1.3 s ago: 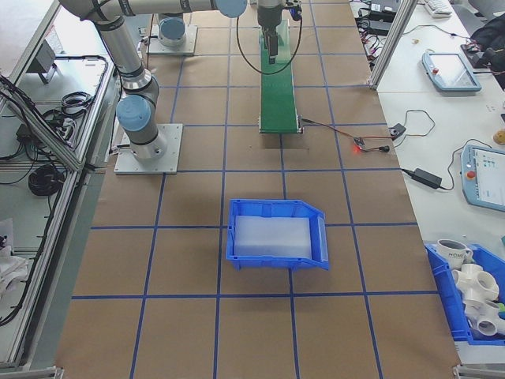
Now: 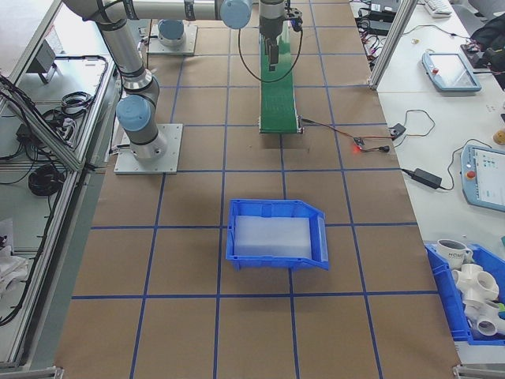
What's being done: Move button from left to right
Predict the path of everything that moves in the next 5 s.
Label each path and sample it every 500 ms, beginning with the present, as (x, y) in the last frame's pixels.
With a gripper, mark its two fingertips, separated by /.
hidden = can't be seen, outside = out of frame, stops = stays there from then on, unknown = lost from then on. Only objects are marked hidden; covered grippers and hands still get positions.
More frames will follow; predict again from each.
green push button with white base: hidden hidden hidden hidden hidden (273, 81) (274, 89) (280, 105) (286, 122) (290, 142) (285, 181)
robot gripper: (272, 71)/(272, 67) (276, 84)/(276, 80) (280, 98)/(280, 93) (280, 99)/(280, 94) (279, 95)/(279, 90) (278, 92)/(278, 87) (278, 94)/(277, 89) (285, 111)/(281, 105) (292, 127)/(285, 121) (297, 147)/(287, 141) (291, 184)/(280, 179)

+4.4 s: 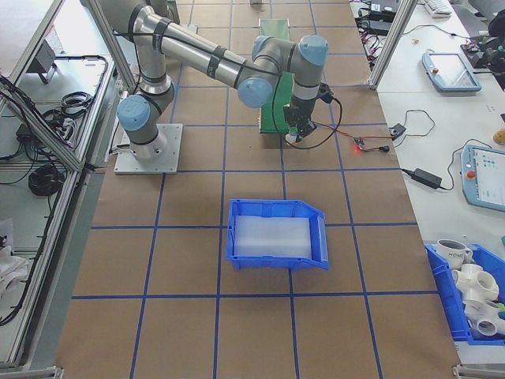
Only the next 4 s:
green push button with white base: (291, 136) (286, 174) (280, 213) (276, 240) stops
robot gripper: (297, 141)/(288, 134) (292, 178)/(281, 172) (287, 215)/(275, 210) (283, 232)/(271, 227) (283, 200)/(273, 196) (283, 168)/(275, 164) (282, 134)/(277, 130) (281, 94)/(278, 90) (279, 61)/(279, 57)

